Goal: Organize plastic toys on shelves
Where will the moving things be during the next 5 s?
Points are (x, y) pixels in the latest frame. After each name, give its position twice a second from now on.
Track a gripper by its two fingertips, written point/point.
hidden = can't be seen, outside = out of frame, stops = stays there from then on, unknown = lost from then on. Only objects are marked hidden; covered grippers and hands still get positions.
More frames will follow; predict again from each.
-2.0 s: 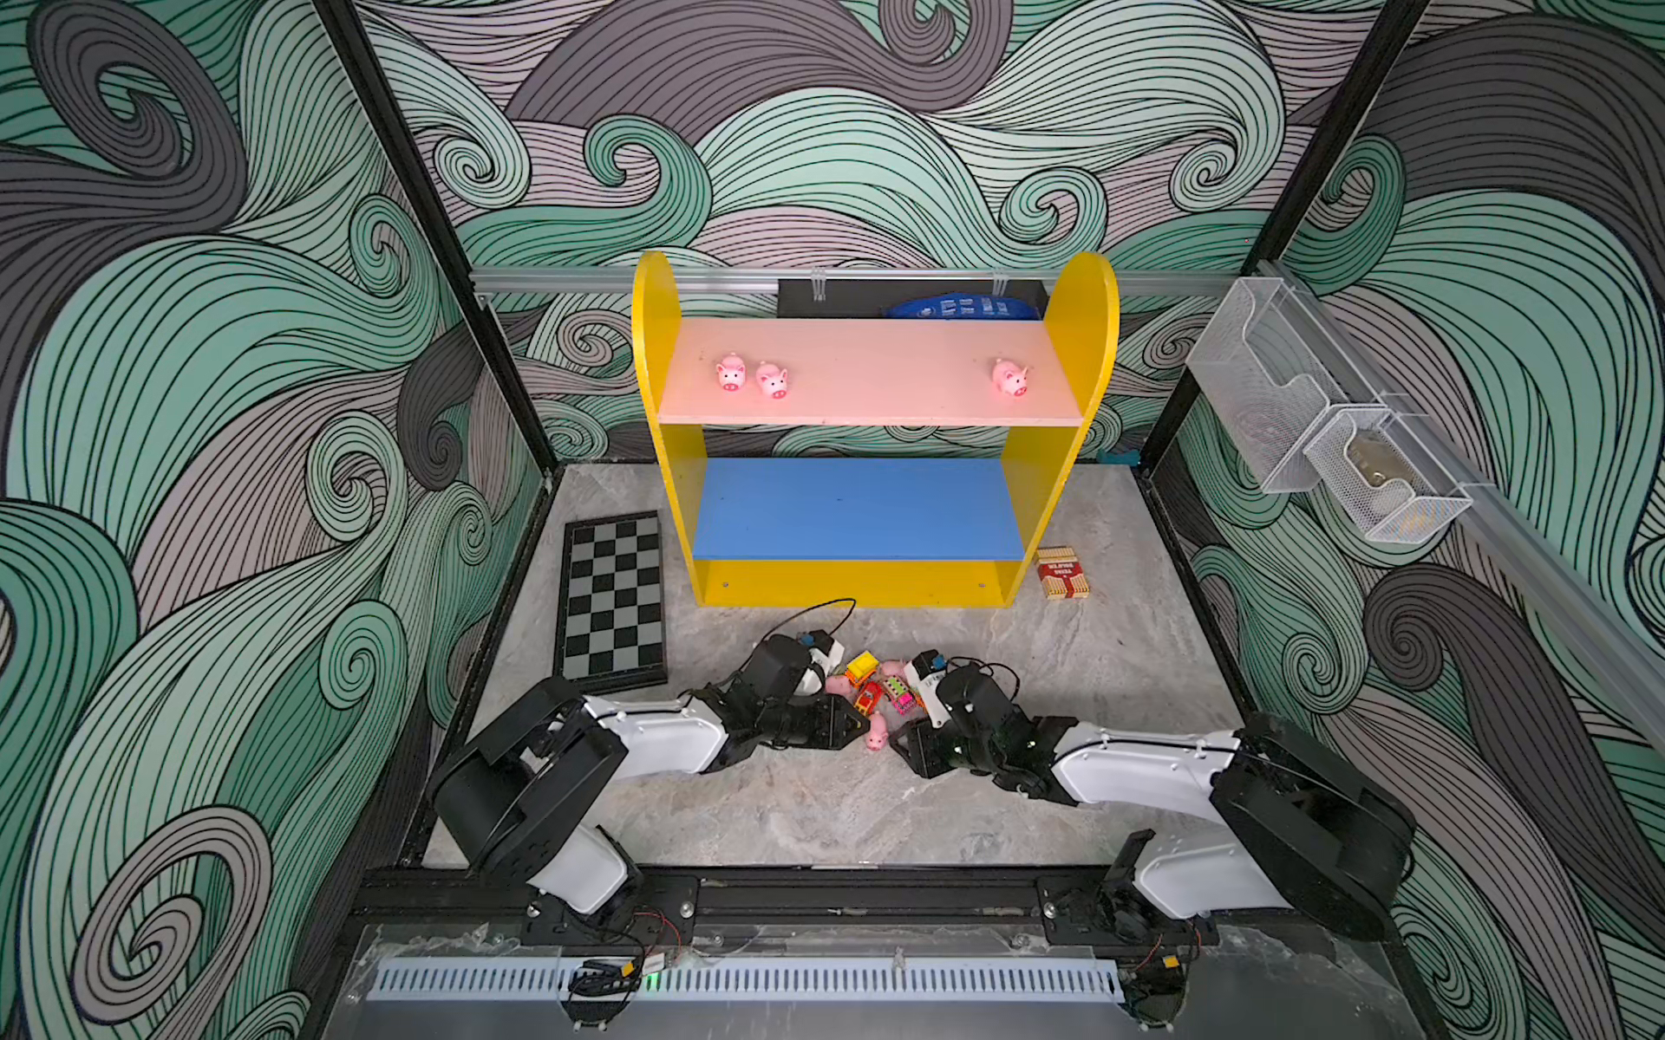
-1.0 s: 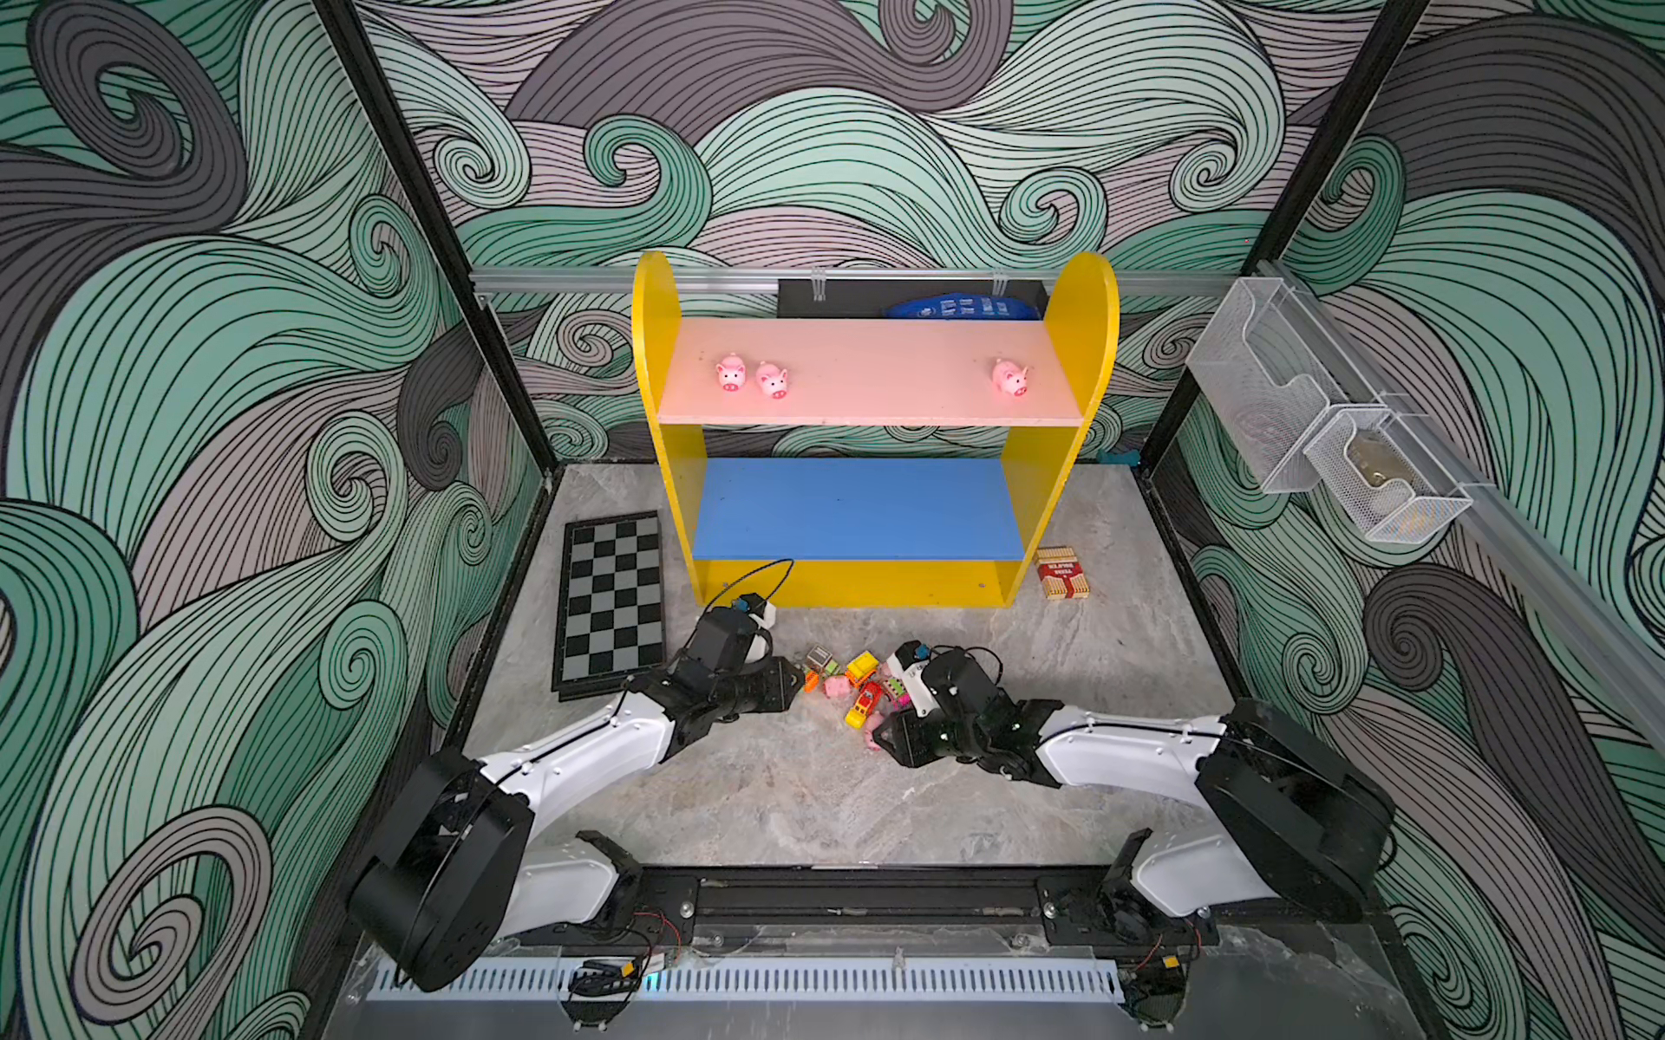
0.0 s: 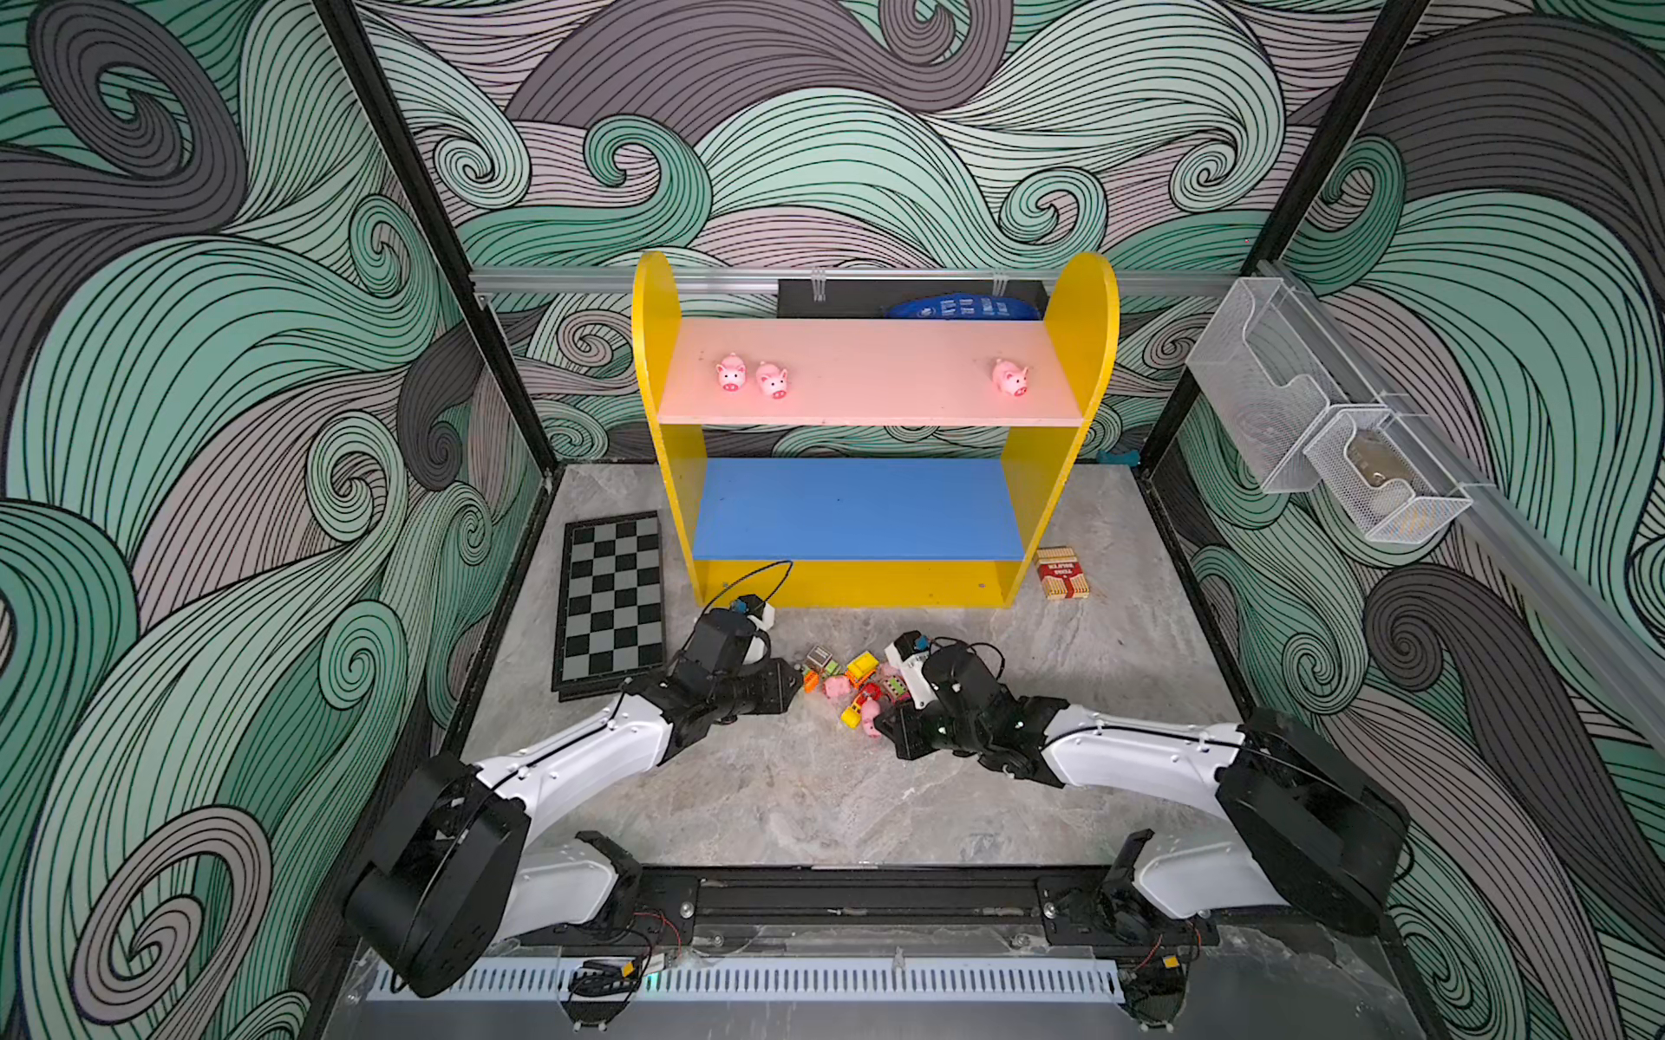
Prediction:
pink toy pig: (874, 720) (874, 613) (874, 506) (906, 437) (951, 395) (976, 370) (970, 375) stops
left gripper: (796, 694)/(799, 673) (788, 682)/(791, 660) (779, 670)/(784, 647) (776, 665)/(782, 641) (774, 664)/(781, 640) (771, 663)/(779, 640) (770, 662)/(776, 638) (770, 660)/(775, 637) (775, 660)/(781, 639) (783, 660)/(791, 642) (841, 577)/(849, 560)
right gripper: (879, 731)/(877, 712) (881, 627)/(878, 610) (882, 523)/(879, 508) (911, 455)/(911, 440) (956, 413)/(956, 397) (980, 389)/(981, 373) (974, 391)/(975, 376) (970, 393)/(970, 375) (968, 393)/(968, 373) (968, 393)/(968, 372) (979, 395)/(980, 378)

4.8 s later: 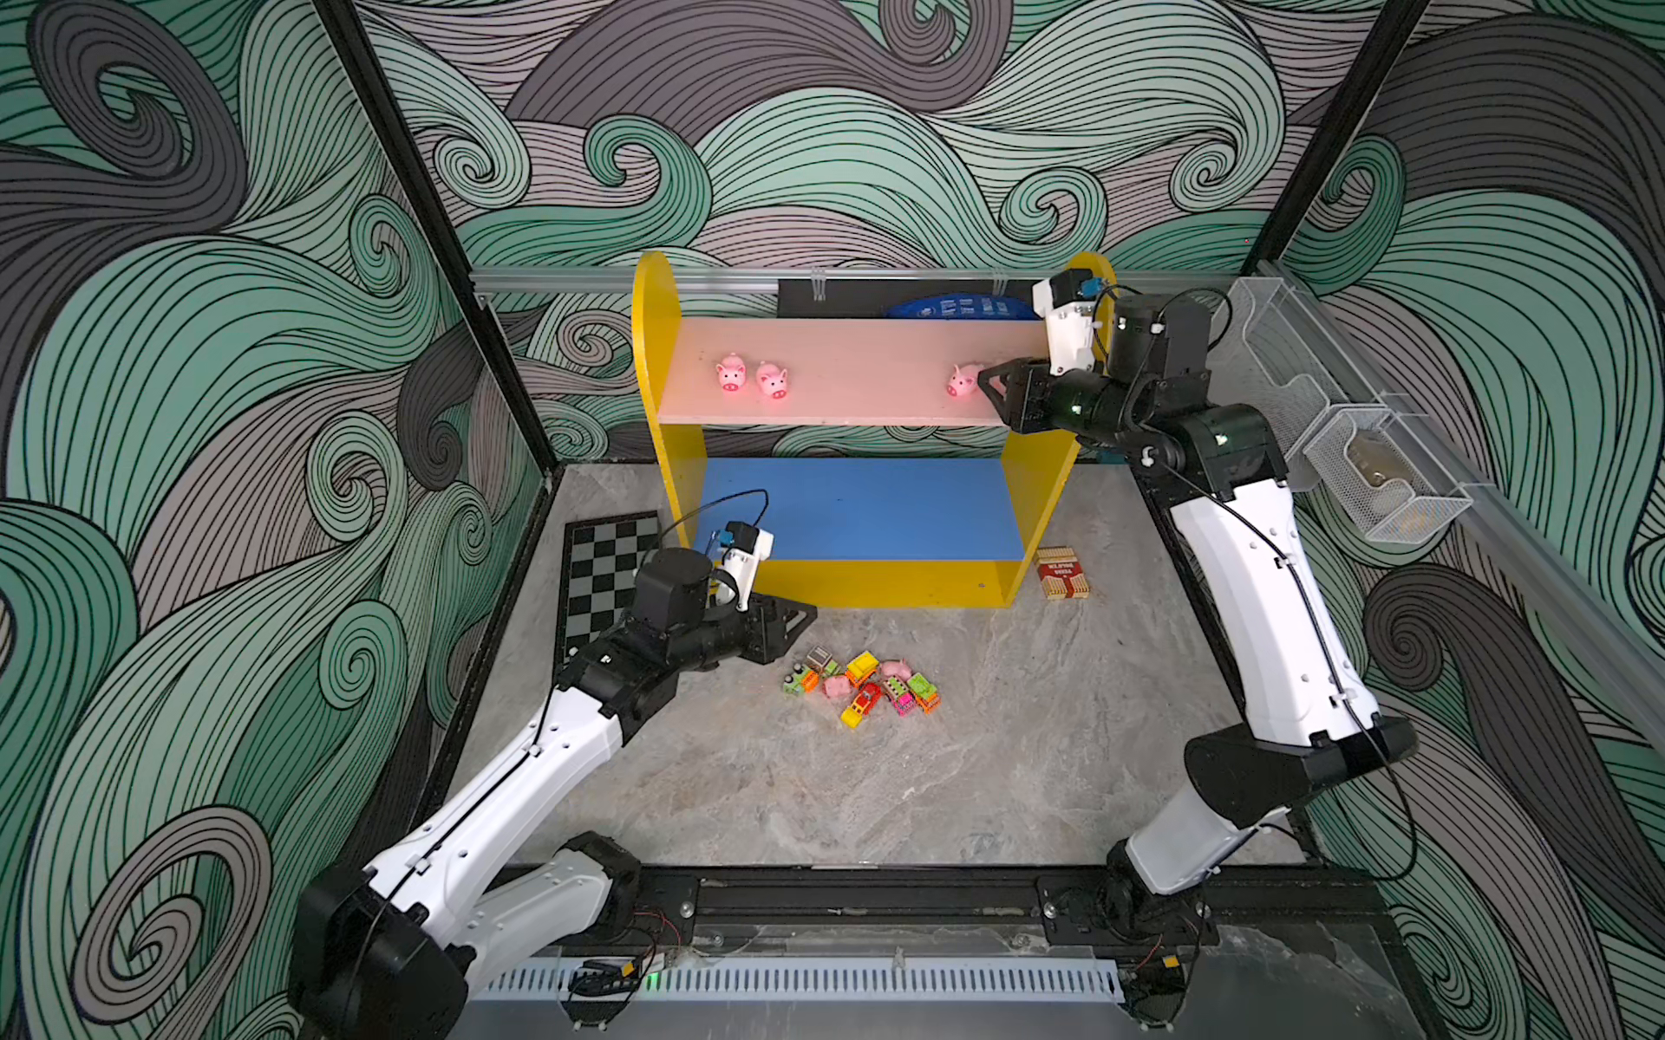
left gripper: (809, 624)/(817, 608) (889, 505)/(899, 488) (950, 403)/(963, 380) (952, 395)/(963, 372) (957, 387)/(970, 361) (943, 395)/(954, 373) (923, 424)/(933, 406) (882, 543)/(887, 524) (841, 663)/(842, 642) (837, 695)/(837, 676) (835, 697)/(835, 674)
right gripper: (981, 387)/(981, 369) (977, 406)/(979, 391) (978, 411)/(981, 398) (978, 408)/(981, 395) (976, 406)/(978, 393) (973, 404)/(974, 391) (968, 424)/(967, 410) (959, 527)/(953, 509) (949, 630)/(938, 608) (944, 655)/(931, 632) (942, 655)/(929, 632)

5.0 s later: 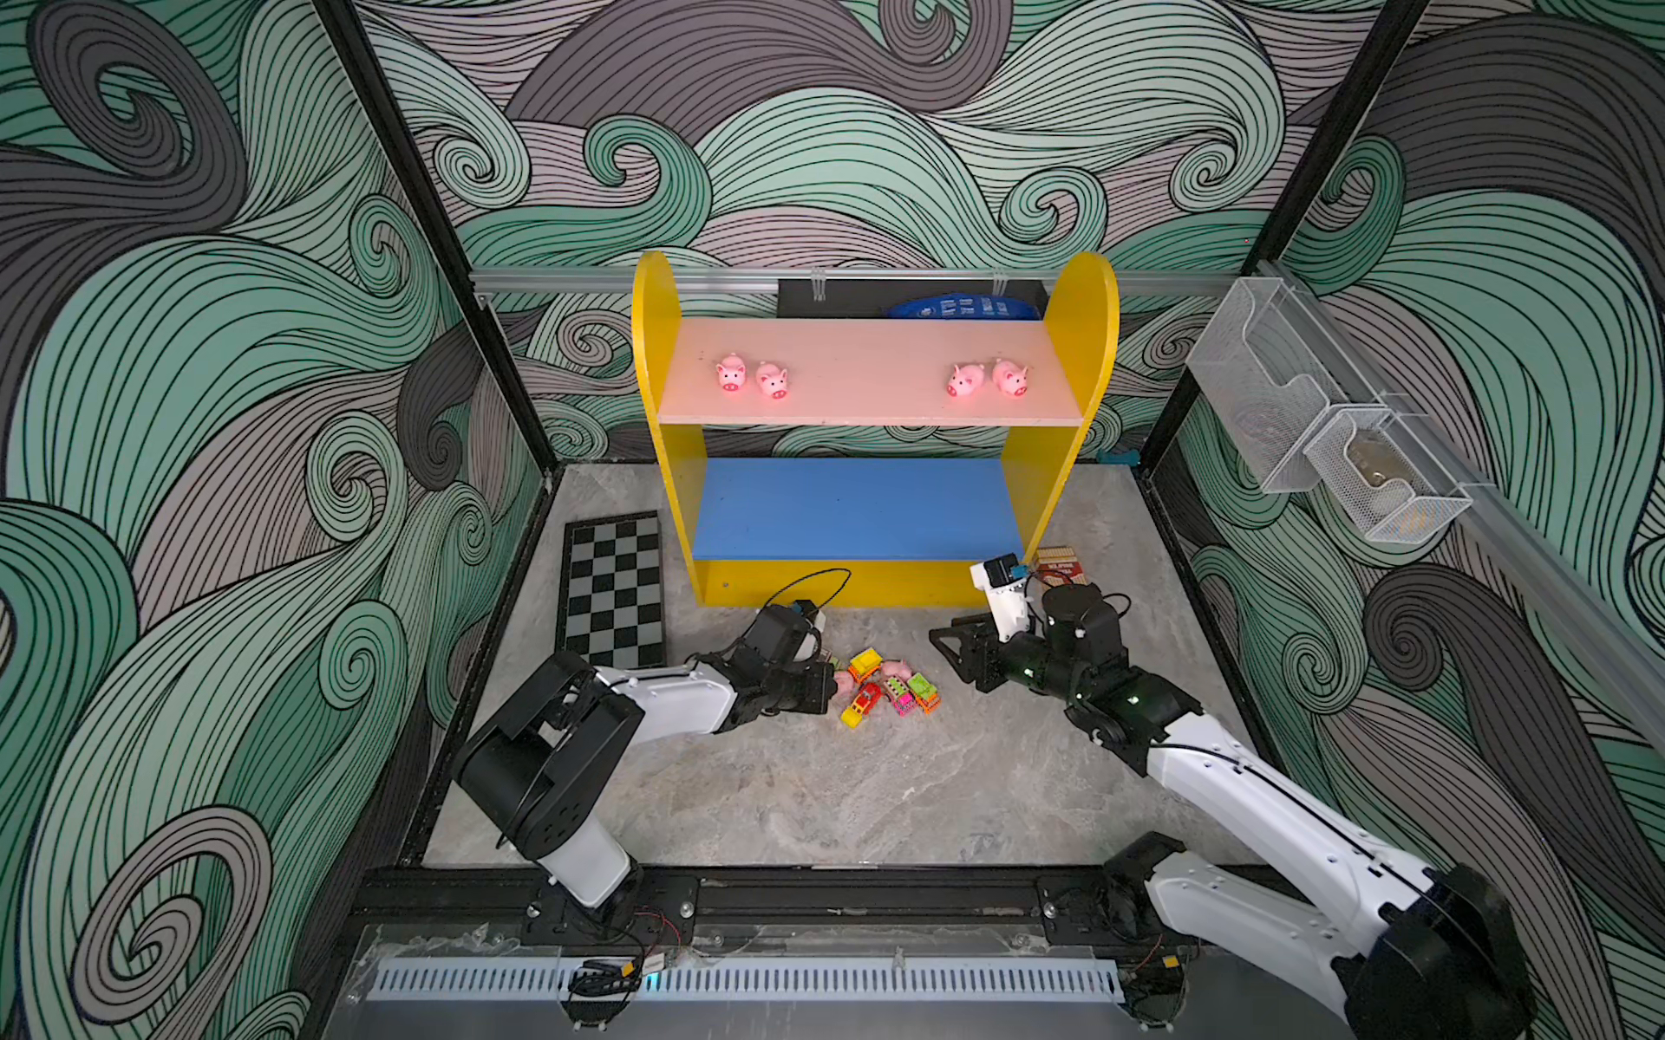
pink toy pig: (840, 684) (832, 667) (836, 651) (848, 649) (849, 655) (850, 659) (852, 666) (854, 672) (825, 660) (755, 690) (760, 703)
left gripper: (835, 697)/(835, 673) (832, 682)/(823, 662) (838, 665)/(825, 647) (855, 664)/(839, 644) (856, 674)/(813, 635) (845, 648)/(801, 613) (846, 666)/(826, 637) (851, 675)/(846, 665) (821, 668)/(818, 655) (763, 705)/(752, 684) (768, 713)/(756, 694)
right gripper: (942, 655)/(929, 632) (908, 669)/(897, 649) (875, 666)/(867, 649) (857, 654)/(851, 640) (856, 654)/(851, 640) (858, 659)/(855, 645) (858, 666)/(856, 653) (856, 670)/(855, 655) (862, 652)/(873, 616) (869, 640)/(895, 611) (869, 640)/(895, 611)

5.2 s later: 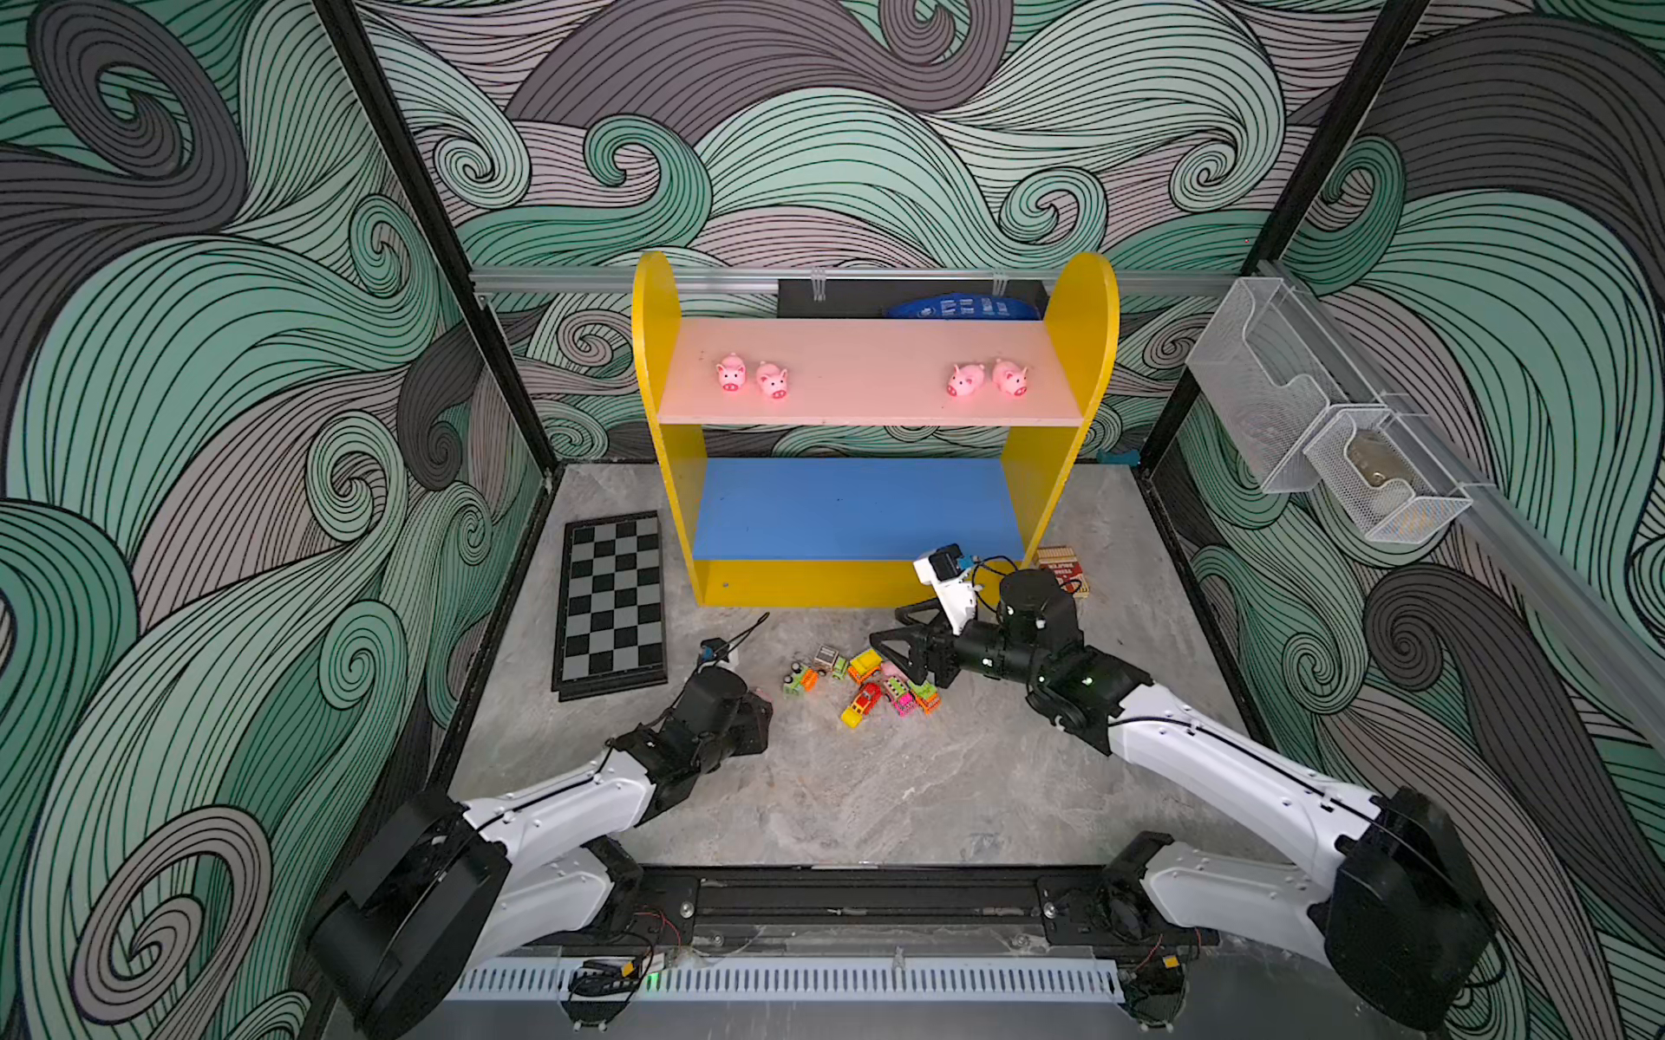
pink toy pig: (762, 707) hidden hidden (762, 702) (783, 689) (833, 556) (854, 413) (851, 377) (823, 369) stops
left gripper: (770, 715)/(757, 697) (760, 712)/(754, 689) (762, 710)/(754, 686) (765, 710)/(760, 686) (778, 699)/(775, 681) (827, 568)/(825, 554) (848, 429)/(849, 410) (850, 396)/(846, 372) (826, 391)/(815, 362) stops
right gripper: (869, 640)/(895, 611) (869, 642)/(895, 614) (869, 642)/(895, 614) (869, 642)/(895, 616) (874, 647)/(903, 621) (906, 660)/(899, 640) stops

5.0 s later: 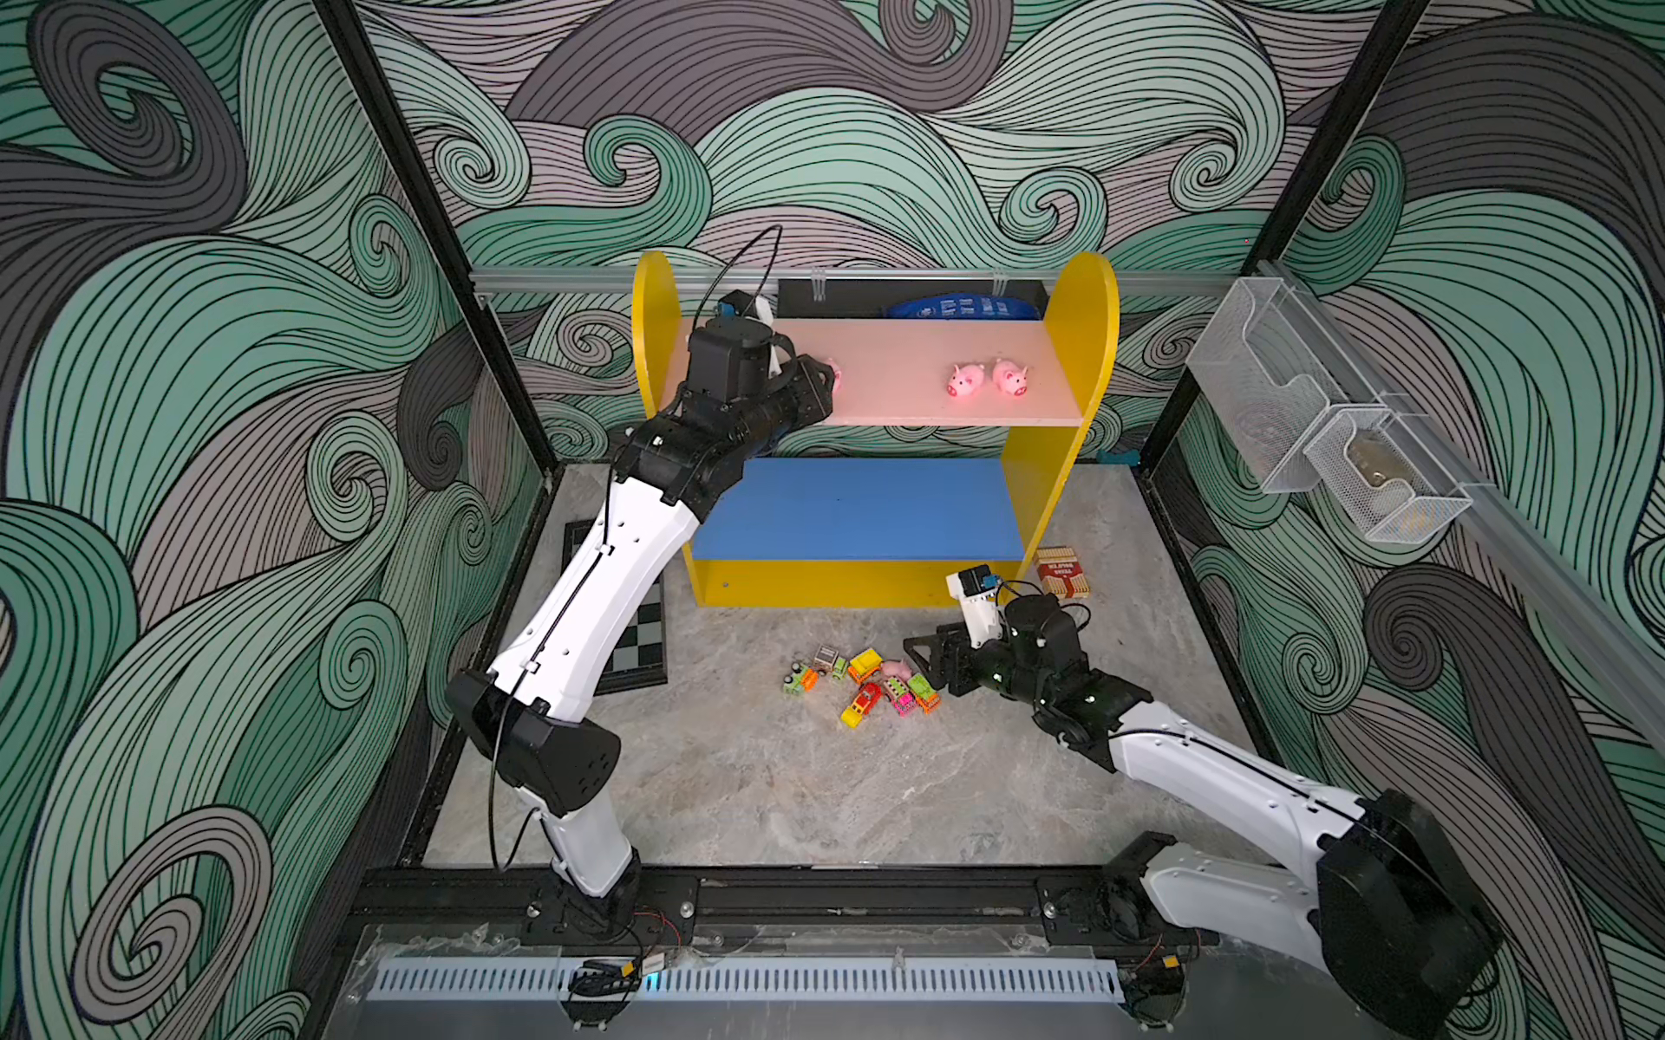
pink toy pig: (895, 671) (895, 671) (895, 671) (895, 671) hidden (942, 657) hidden hidden hidden hidden (947, 673)
left gripper: (832, 395)/(825, 364) (822, 423)/(826, 395) (786, 590)/(796, 564) (786, 619)/(796, 595) (786, 621)/(796, 598) (786, 627)/(799, 606) (785, 629)/(798, 608) (783, 631)/(796, 610) (779, 635)/(792, 614) stops
right gripper: (911, 660)/(903, 640) (907, 666)/(900, 645) (905, 681)/(898, 660) (898, 679)/(890, 658) (900, 676)/(892, 658) (947, 667)/(944, 649) (948, 682)/(943, 664) stops

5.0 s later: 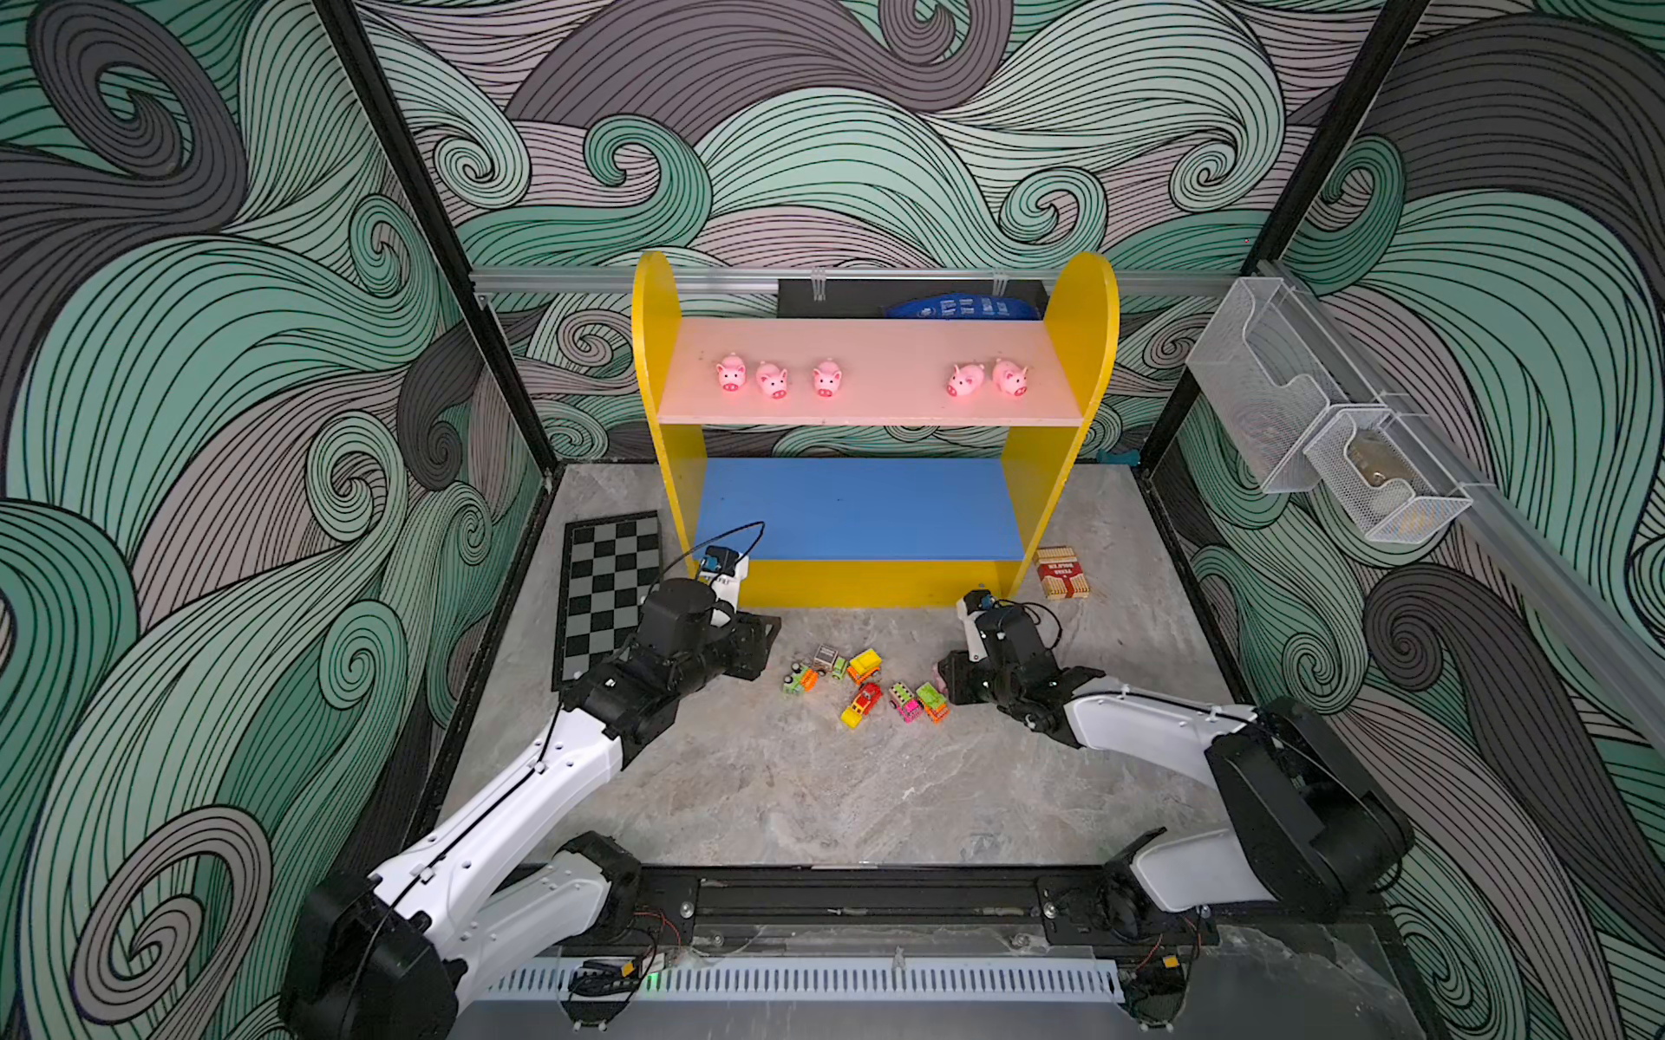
right gripper: (944, 684)/(939, 663) (910, 684)/(903, 665) (910, 686)/(903, 668) (918, 691)/(911, 672) (941, 689)/(937, 665) (930, 685)/(927, 660) (932, 681)/(927, 658) (941, 679)/(934, 656) (940, 683)/(933, 662) (948, 679)/(946, 656) (957, 679)/(955, 658)

